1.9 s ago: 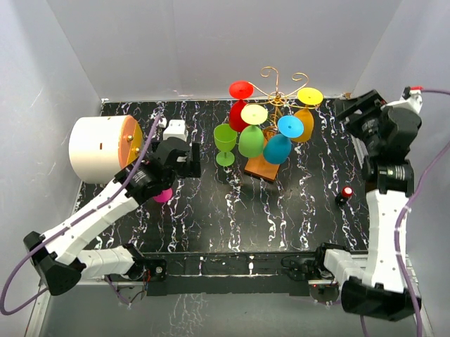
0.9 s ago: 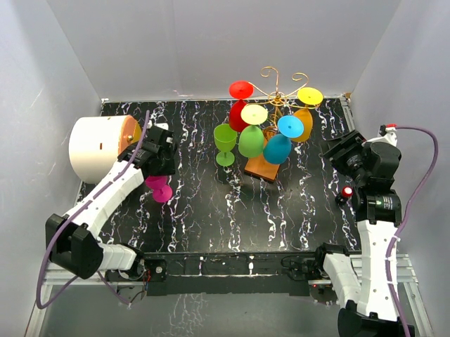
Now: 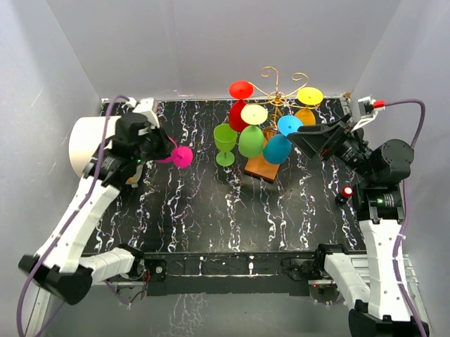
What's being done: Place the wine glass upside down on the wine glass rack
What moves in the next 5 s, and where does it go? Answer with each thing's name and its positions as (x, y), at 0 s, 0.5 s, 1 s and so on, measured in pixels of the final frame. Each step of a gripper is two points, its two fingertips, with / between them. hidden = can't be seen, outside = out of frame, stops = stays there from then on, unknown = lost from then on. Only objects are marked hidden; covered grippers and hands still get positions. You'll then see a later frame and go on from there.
magenta wine glass: (170, 152) (160, 125) (161, 112) (166, 111) (168, 111) (170, 110) (180, 114) (198, 139) (215, 160) (219, 167) (216, 170)
robot's left gripper: (172, 145)/(173, 144) (156, 121)/(157, 121) (158, 113)/(159, 113) (165, 117)/(166, 117) (164, 118)/(165, 118) (169, 121)/(170, 122) (156, 127)/(170, 134) (150, 139)/(165, 145) (186, 139)/(192, 145) (202, 150)/(203, 149) (205, 154)/(205, 153)
robot's right gripper: (289, 132)/(298, 127) (223, 122)/(230, 119) (192, 109)/(196, 115) (188, 102)/(188, 111) (188, 99)/(188, 107) (188, 100)/(188, 104) (195, 94)/(196, 97) (203, 120)/(205, 119) (215, 151)/(217, 147) (212, 163)/(214, 159) (209, 164)/(211, 160)

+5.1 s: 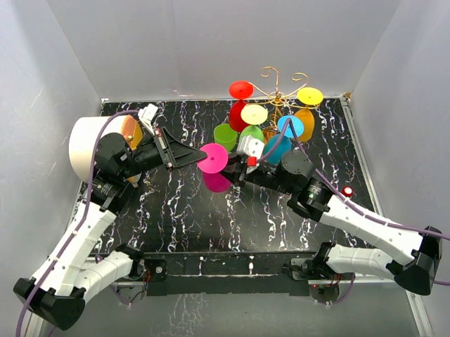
magenta wine glass: (215, 171) (211, 159) (201, 147) (196, 144) (194, 141) (193, 138) (200, 111) (216, 74) (243, 59) (249, 76) (259, 85)
robot's left gripper: (206, 154)/(206, 153) (204, 149)/(204, 148) (194, 137)/(195, 137) (189, 137)/(190, 137) (188, 136)/(188, 135) (183, 133)/(183, 132) (163, 142)/(172, 135) (161, 147)/(171, 140) (162, 148)/(172, 140) stops
robot's right gripper: (208, 164)/(210, 160) (210, 177)/(217, 157) (213, 163)/(221, 153) (203, 150)/(213, 148) (201, 138)/(204, 138) (196, 129)/(196, 129) (204, 100)/(205, 100) (218, 53)/(219, 54) (251, 41)/(252, 43) (251, 60)/(252, 62) (264, 68)/(264, 70)

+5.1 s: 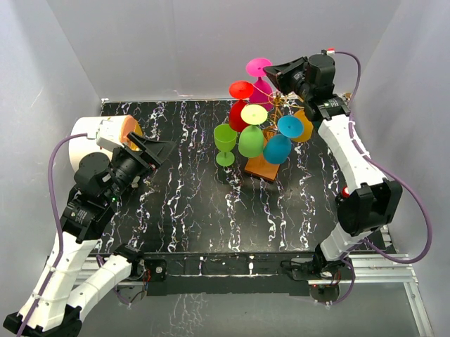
magenta wine glass: (261, 86) (271, 89) (273, 85) (271, 82) (270, 83) (269, 86) (265, 88) (260, 89) stops
robot's left gripper: (164, 150)/(174, 142) (164, 150)/(174, 142) (163, 151)/(174, 142) (163, 151)/(174, 143) (163, 151)/(174, 142) (163, 151)/(174, 142) (163, 151)/(174, 143) (163, 151)/(174, 143) (174, 153)/(186, 145) (190, 156)/(205, 150) (204, 139)/(215, 135)
robot's right gripper: (266, 68)/(267, 70) (278, 69)/(278, 71) (279, 64)/(279, 66) (275, 62)/(276, 64) (270, 62)/(271, 64) (270, 63)/(273, 68) (271, 66)/(275, 71) (274, 70)/(278, 75) (279, 65)/(285, 72) (292, 103)/(304, 103) (297, 148)/(315, 140)

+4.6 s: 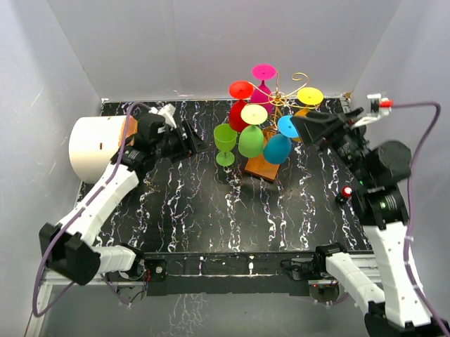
lime green wine glass: (225, 143) (225, 143) (225, 143) (225, 146) (222, 156) (220, 178) (240, 190) (252, 193) (258, 195) (261, 196) (265, 196)
robot's left gripper: (194, 153)/(208, 146) (205, 139)/(216, 136) (209, 135)/(218, 132) (217, 144)/(218, 144) (203, 146)/(204, 146) (204, 172)/(205, 172) (225, 184)/(226, 184) (239, 183)/(240, 184) (247, 185)/(248, 186) (250, 185)/(251, 186) (248, 192)/(254, 197)
robot's right gripper: (293, 115)/(308, 112) (296, 149)/(314, 142) (293, 151)/(310, 145) (294, 149)/(311, 146) (293, 154)/(308, 154) (281, 168)/(287, 174) (271, 186)/(274, 196) (270, 185)/(271, 197) (270, 187)/(271, 196) (268, 189)/(269, 194) (270, 186)/(270, 188)

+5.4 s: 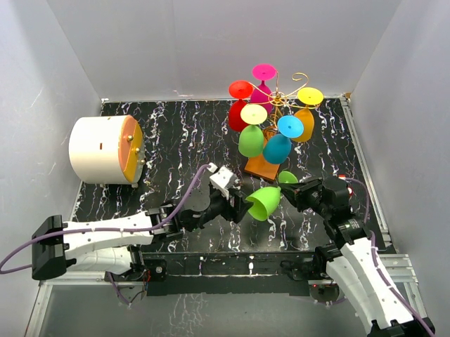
lime green wine glass: (270, 198) (294, 185) (307, 180) (303, 176) (299, 173) (292, 174) (291, 172) (287, 172) (279, 172) (272, 171) (274, 168)
robot's left gripper: (239, 191)/(252, 202) (237, 190)/(252, 201) (253, 177)/(271, 186) (262, 162)/(276, 159) (280, 158)/(287, 150) (284, 156)/(285, 152) (286, 154)/(286, 154) (273, 157)/(274, 157) (267, 160)/(267, 159) stops
robot's right gripper: (281, 185)/(281, 187) (309, 170)/(310, 171) (318, 163)/(320, 162) (307, 158)/(310, 157) (297, 158)/(300, 156) (289, 160)/(291, 158) (286, 162)/(294, 154) (295, 170)/(313, 153) (287, 147)/(296, 145) (275, 166)/(279, 167) (274, 162)/(274, 162)

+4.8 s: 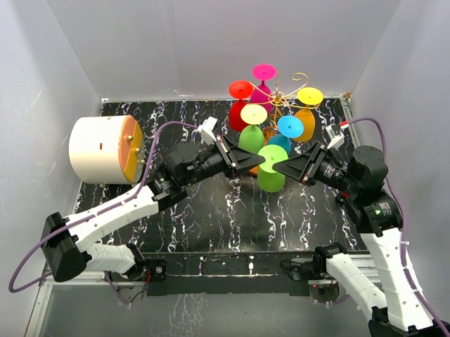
lime green wine glass: (271, 171) (278, 163) (301, 168) (314, 136) (328, 104) (320, 84) (310, 69) (302, 71) (294, 78) (287, 85) (296, 87)
robot's left gripper: (264, 159)/(265, 158) (263, 162)/(265, 156) (248, 162)/(255, 155) (220, 168)/(231, 163) (221, 174)/(234, 170) (226, 178)/(239, 174) stops
robot's right gripper: (273, 164)/(275, 165) (277, 160)/(278, 161) (295, 161)/(296, 162) (318, 136)/(320, 137) (320, 97)/(321, 99) (303, 67)/(305, 68) (297, 63)/(298, 64) (291, 65)/(292, 65) (283, 72)/(283, 73) (283, 76)/(284, 77) (289, 77)/(290, 79)

